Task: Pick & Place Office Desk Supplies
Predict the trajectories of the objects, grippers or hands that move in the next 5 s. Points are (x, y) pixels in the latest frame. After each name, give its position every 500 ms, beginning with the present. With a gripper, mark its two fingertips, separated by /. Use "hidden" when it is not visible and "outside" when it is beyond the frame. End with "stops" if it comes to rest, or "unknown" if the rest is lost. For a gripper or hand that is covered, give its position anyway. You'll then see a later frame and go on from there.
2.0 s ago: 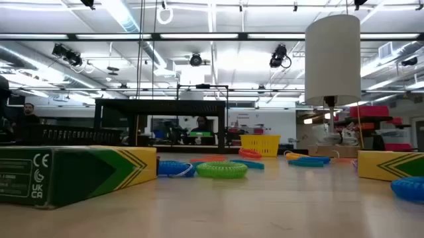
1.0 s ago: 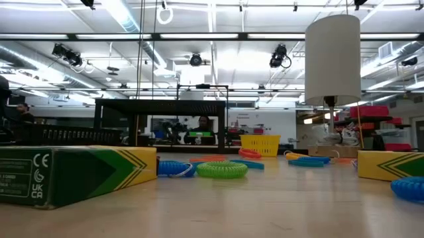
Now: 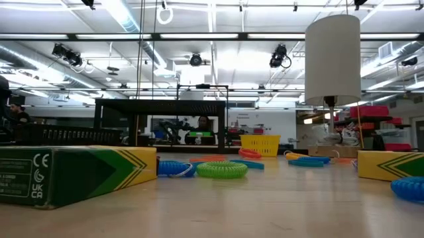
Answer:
blue spiral wristband: (314, 160) (314, 160) (314, 160) (314, 160) (314, 160) (314, 160) (314, 160) (314, 160) (314, 160) (319, 160) (323, 161)
robot's left gripper: outside outside outside (148, 1)/outside (158, 48)/(156, 45) (160, 80)/(155, 73) (156, 101)/(151, 98) (158, 107)/(154, 105) stops
robot's right gripper: outside outside outside outside/(312, 0) (292, 40)/(291, 42) (301, 75)/(298, 80) (303, 115)/(299, 114) (304, 136)/(300, 132) (300, 155)/(296, 150) (298, 162)/(295, 158) (296, 161)/(296, 160)

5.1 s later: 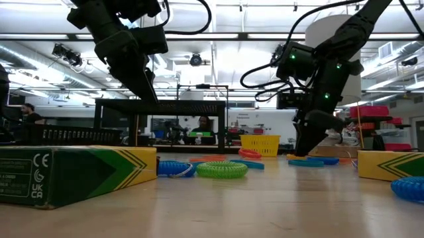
yellow spiral wristband: (299, 157) (267, 139) (240, 106) (251, 107) (262, 122) (264, 130) hidden hidden hidden hidden hidden
robot's left gripper: (158, 107)/(154, 103) (161, 105)/(157, 101) (162, 104)/(157, 100) (164, 103)/(160, 98) (167, 100)/(164, 95) (168, 100)/(164, 95) (168, 100)/(164, 95) (168, 100)/(164, 95) (172, 97)/(168, 92) stops
robot's right gripper: (295, 160)/(295, 160) (267, 144)/(267, 144) (234, 98)/(234, 98) (255, 106)/(255, 105) (266, 124)/(266, 124) (267, 130)/(268, 129) (263, 129)/(268, 126) (250, 127)/(253, 125) (249, 129)/(250, 128) (249, 157)/(249, 155) (248, 161)/(248, 159)

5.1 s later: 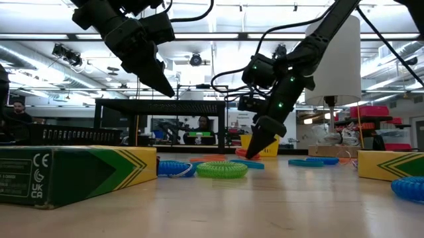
red spiral wristband: (248, 154) (245, 154) (235, 145) (214, 122) (203, 91) (217, 86) (231, 81) (241, 91) (252, 100) (253, 115) (254, 129)
robot's left gripper: (174, 95)/(170, 90) (174, 95)/(170, 90) (174, 95)/(170, 90) (177, 93)/(173, 87) (197, 65)/(192, 59) (194, 36)/(186, 26) (190, 16)/(184, 8) (149, 20)/(148, 13) (135, 54)/(135, 48) (135, 52)/(135, 46) (135, 47)/(135, 40)
robot's right gripper: (248, 161)/(248, 160) (248, 161)/(248, 161) (246, 162)/(246, 162) (211, 115)/(211, 115) (202, 92)/(202, 92) (207, 87)/(207, 87) (229, 81)/(229, 81) (242, 79)/(243, 79) (248, 98)/(248, 98) (255, 113)/(255, 113) (261, 128)/(261, 128)

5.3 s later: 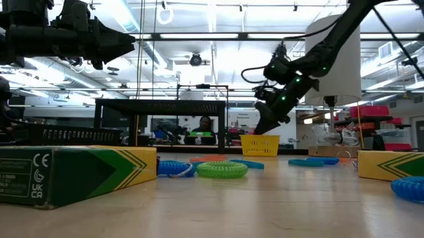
blue spiral wristband: (323, 161) (323, 161) (323, 161) (323, 161) (323, 161) (323, 161) (322, 161) (322, 161) (306, 158) (269, 140) (234, 97)
teal wristband: (306, 163) (306, 163) (306, 163) (306, 163) (306, 163) (306, 163) (306, 163) (306, 163) (300, 163) (295, 163) (295, 163)
robot's right gripper: (255, 135)/(255, 135) (253, 138)/(256, 139) (252, 128)/(255, 127) (270, 130)/(269, 129) (313, 142)/(308, 141) (313, 141)/(305, 141) (325, 159)/(315, 157) (327, 171)/(320, 168) (320, 168)/(319, 167) (276, 151)/(276, 151) (221, 99)/(221, 99)

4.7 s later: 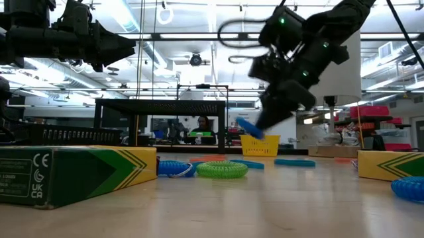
blue spiral wristband: (250, 128) (223, 75) (222, 68) (237, 91) (248, 112) (256, 129) hidden hidden hidden hidden hidden
robot's right gripper: (251, 135)/(251, 135) (212, 71)/(212, 71) (214, 80)/(214, 80) (238, 97)/(238, 97) (254, 116)/(254, 116) (259, 139)/(259, 139) (257, 142)/(259, 141) (253, 139)/(258, 138) (255, 130)/(260, 129) (290, 125)/(289, 125) (339, 131)/(330, 134)

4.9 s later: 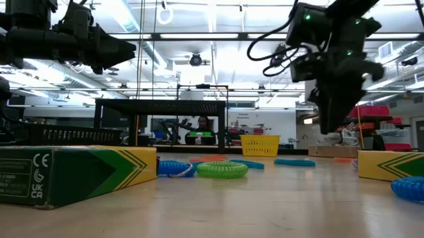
purple spiral wristband: (373, 166) (373, 166) (373, 166) (368, 166) (337, 160) (306, 153) (267, 130) (224, 97) (227, 90) (252, 110) (260, 128)
robot's left gripper: (135, 54)/(135, 47) (135, 54)/(135, 48) (135, 55)/(135, 48) (135, 55)/(135, 48) (135, 55)/(135, 49) (135, 56)/(135, 49) (135, 56)/(135, 49) (136, 61)/(136, 55) (136, 62)/(136, 55) (137, 64)/(137, 58) (139, 75)/(139, 69)
robot's right gripper: (331, 133)/(324, 135) (367, 150)/(353, 152) (377, 173)/(360, 172) (355, 171)/(350, 170) (343, 169)/(343, 169) (310, 157)/(310, 157) (235, 103)/(235, 103) (213, 82)/(213, 82) (225, 82)/(225, 82) (252, 105)/(252, 105) (259, 122)/(259, 122)

